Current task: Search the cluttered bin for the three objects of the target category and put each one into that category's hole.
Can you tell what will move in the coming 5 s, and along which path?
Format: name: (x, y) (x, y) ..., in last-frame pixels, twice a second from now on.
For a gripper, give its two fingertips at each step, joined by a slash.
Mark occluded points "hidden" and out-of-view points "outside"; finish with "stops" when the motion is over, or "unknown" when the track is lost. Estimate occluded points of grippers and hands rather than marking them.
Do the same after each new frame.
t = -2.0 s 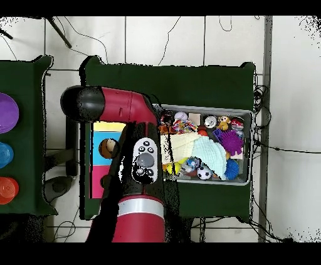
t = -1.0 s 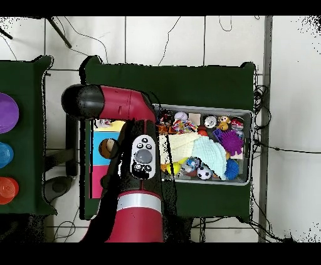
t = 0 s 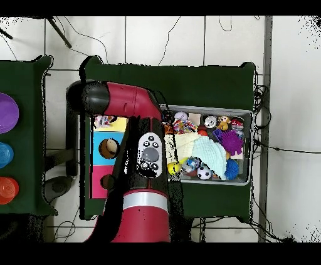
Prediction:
gripper: (108, 95)/(108, 95) (107, 96)/(107, 96) (103, 101)/(103, 101) (98, 100)/(98, 100) (98, 100)/(98, 100) (98, 101)/(98, 101) (89, 104)/(89, 104) (92, 105)/(92, 105) (113, 105)/(113, 105) (122, 104)/(122, 104) (122, 104)/(122, 104)

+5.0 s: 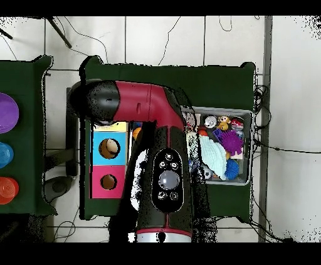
gripper: (122, 104)/(122, 104) (121, 110)/(121, 110) (118, 112)/(118, 112) (113, 117)/(113, 117) (109, 113)/(109, 113) (106, 111)/(106, 111) (103, 114)/(103, 114) (102, 111)/(102, 111) (103, 106)/(103, 106) (103, 103)/(103, 103) (100, 102)/(100, 102)

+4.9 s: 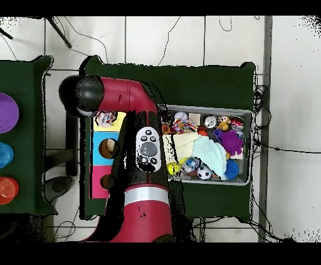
gripper: (100, 102)/(100, 102) (97, 102)/(97, 102) (94, 97)/(94, 97) (106, 101)/(106, 101) (125, 107)/(125, 107) (116, 110)/(116, 110) (109, 110)/(109, 110) (115, 108)/(115, 108) (119, 108)/(119, 108) (116, 107)/(116, 107) (110, 106)/(110, 106)

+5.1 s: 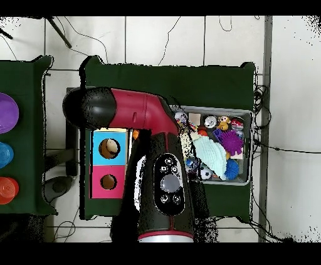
gripper: (109, 106)/(109, 106) (107, 109)/(107, 109) (106, 112)/(106, 112) (105, 107)/(105, 107) (107, 103)/(107, 103) (108, 105)/(108, 105) (106, 103)/(106, 103) (104, 101)/(104, 101) (107, 98)/(107, 98) (106, 101)/(106, 101) (103, 103)/(103, 103)

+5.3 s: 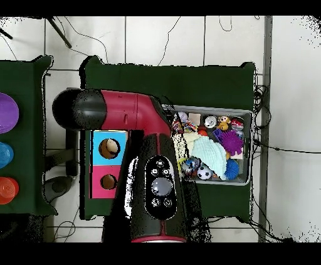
gripper: (104, 103)/(104, 103) (118, 106)/(118, 106) (121, 110)/(121, 110) (112, 112)/(112, 112) (111, 109)/(111, 109) (114, 110)/(114, 110) (114, 112)/(114, 112) (110, 110)/(110, 110) stops

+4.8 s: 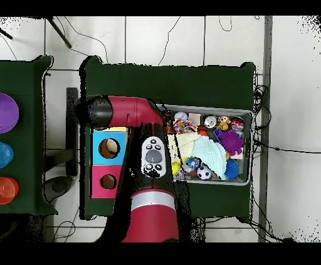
gripper: (114, 109)/(114, 109) (107, 106)/(107, 106) (108, 99)/(108, 99) (145, 101)/(145, 101) (172, 104)/(172, 104) (174, 99)/(174, 99) (174, 100)/(174, 100) (177, 104)/(177, 104) (179, 104)/(179, 104) (170, 100)/(179, 104) (170, 99)/(180, 104)

